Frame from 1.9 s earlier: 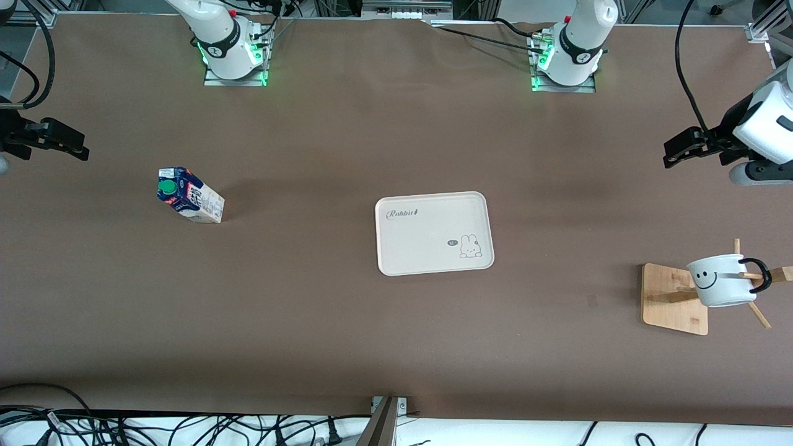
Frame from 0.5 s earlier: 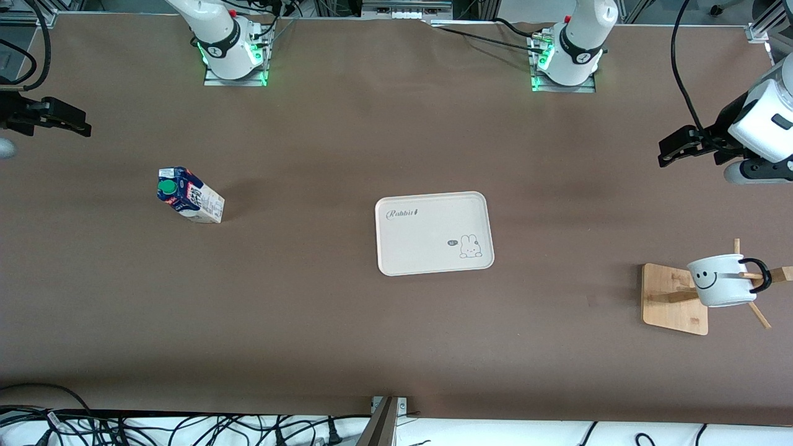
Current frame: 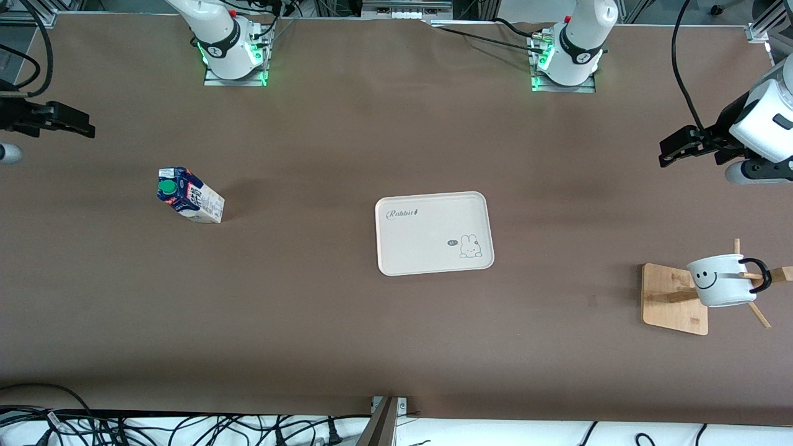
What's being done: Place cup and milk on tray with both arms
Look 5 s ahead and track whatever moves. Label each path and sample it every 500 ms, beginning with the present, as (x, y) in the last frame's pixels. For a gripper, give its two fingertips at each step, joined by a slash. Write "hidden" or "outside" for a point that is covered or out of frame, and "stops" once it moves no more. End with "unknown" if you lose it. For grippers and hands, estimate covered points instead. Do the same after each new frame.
robot's right gripper: (41, 132)/(92, 133) (74, 159)/(119, 159) (102, 177)/(143, 177) (114, 180)/(154, 180) (124, 183)/(162, 182) (140, 187)/(177, 187) (148, 188)/(184, 187) (151, 184)/(186, 185) (153, 183)/(188, 184) (153, 183)/(186, 185) (167, 185)/(181, 186)

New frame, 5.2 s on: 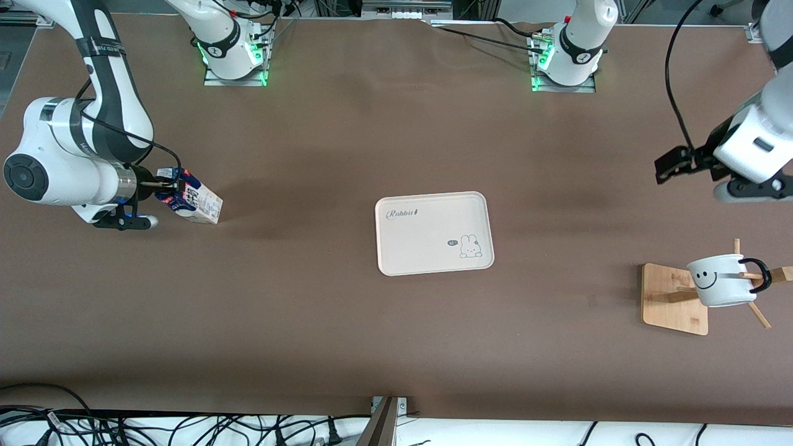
blue and white milk carton: (191, 197) (180, 200) (190, 183) (255, 178) (326, 167) (351, 185) (393, 192) (392, 199) (392, 206) (394, 212) (401, 216)
robot's left gripper: (660, 180)/(711, 178) (658, 199)/(708, 196) (663, 210)/(712, 207) (658, 226)/(703, 225) (664, 242)/(709, 241) (674, 249)/(721, 248) (674, 252)/(719, 250) (672, 264)/(717, 263) (672, 269)/(717, 268) (684, 272)/(716, 271) (694, 274)/(707, 273)
robot's right gripper: (167, 185)/(181, 186) (156, 186)/(171, 186) (167, 168)/(182, 167) (233, 158)/(249, 156) (307, 138)/(323, 133) (333, 163)/(349, 159) (376, 163)/(392, 159) (386, 194)/(401, 190) (380, 195)/(394, 192) (378, 192)/(393, 189) (387, 198)/(401, 195)

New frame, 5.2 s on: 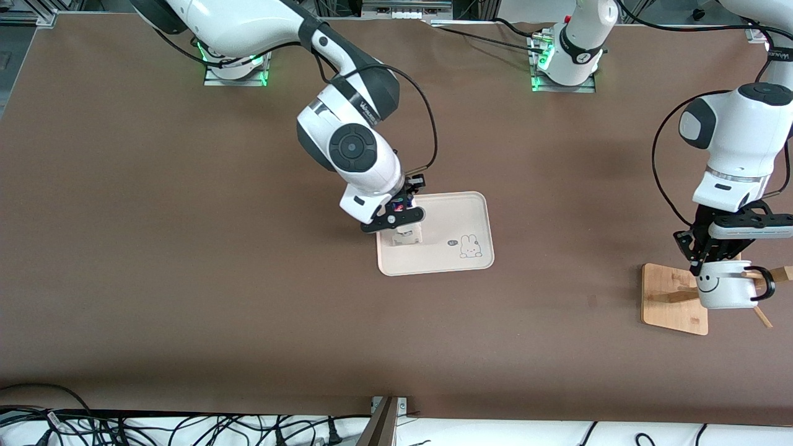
white smiley mug: (730, 284) (730, 287) (725, 288) (703, 291) (674, 288) (643, 271) (603, 253) (534, 239) (482, 232) hidden hidden
robot's left gripper: (695, 274)/(706, 274) (697, 274)/(701, 274) (694, 275)/(698, 275) (674, 277)/(678, 277) (642, 273)/(646, 273) (623, 254)/(627, 254) (586, 226)/(590, 226) (524, 213)/(527, 214) (474, 202)/(477, 203) (466, 199)/(469, 200) (464, 202)/(466, 203)
robot's right gripper: (392, 199)/(406, 196) (396, 199)/(410, 196) (392, 204)/(405, 201) (382, 207)/(402, 203) (378, 206)/(413, 200) (377, 198)/(415, 192) (300, 180)/(346, 177) (203, 198)/(249, 208) (107, 209)/(160, 217) (57, 193)/(108, 196) (21, 176)/(74, 182)

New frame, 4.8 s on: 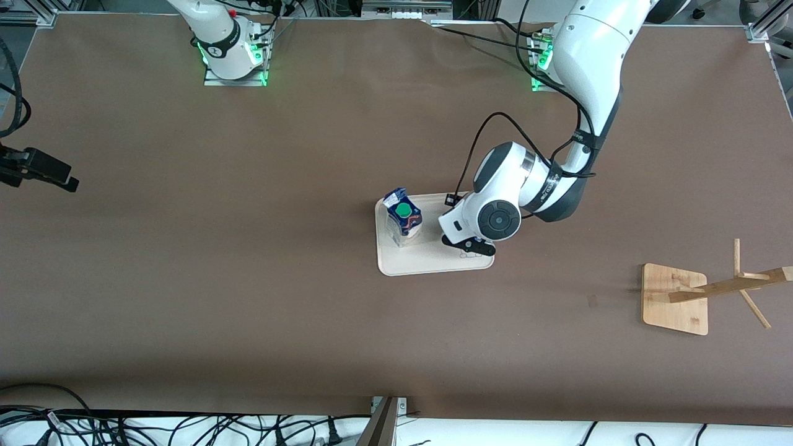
robot's left gripper: (465, 201)/(468, 202) (460, 205)/(463, 205) (454, 205)/(466, 207) (447, 211)/(480, 215) (508, 227)/(545, 225) (617, 218)/(656, 211) (673, 181)/(719, 172) (679, 175)/(727, 166) (659, 173)/(707, 167) stops
robot's right gripper: (23, 182)/(74, 187) (40, 178)/(92, 182) (46, 184)/(99, 183) (43, 172)/(97, 170) (19, 169)/(74, 171) (17, 169)/(73, 171) (18, 170)/(73, 172) (18, 170)/(74, 172) (19, 170)/(74, 172) (45, 174)/(95, 175) (47, 174)/(96, 176)

